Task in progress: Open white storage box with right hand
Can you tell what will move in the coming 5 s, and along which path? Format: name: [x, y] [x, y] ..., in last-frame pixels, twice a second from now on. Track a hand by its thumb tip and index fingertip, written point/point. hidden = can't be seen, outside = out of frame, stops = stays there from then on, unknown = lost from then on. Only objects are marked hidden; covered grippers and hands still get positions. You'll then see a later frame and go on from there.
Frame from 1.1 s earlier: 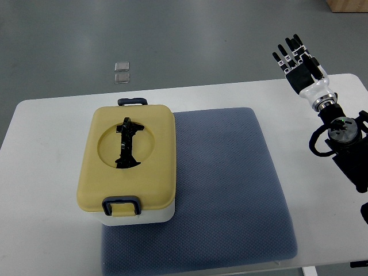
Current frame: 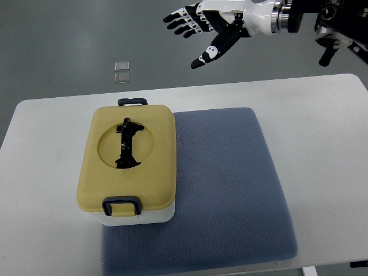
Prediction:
yellow box lid with black handle: [128, 158] [128, 158] [128, 158] [126, 157] [128, 145] [185, 103] [255, 99] [259, 138] [234, 159] [236, 166] [236, 166]
white and black robot hand: [192, 67]/[164, 20] [171, 115]/[125, 73] [147, 139]/[100, 106] [131, 136]/[96, 122] [133, 117]/[116, 118] [191, 76]/[176, 76] [261, 72]/[245, 74] [263, 117]/[249, 118] [245, 143]/[227, 134] [259, 140]/[228, 105] [275, 116]/[250, 78]

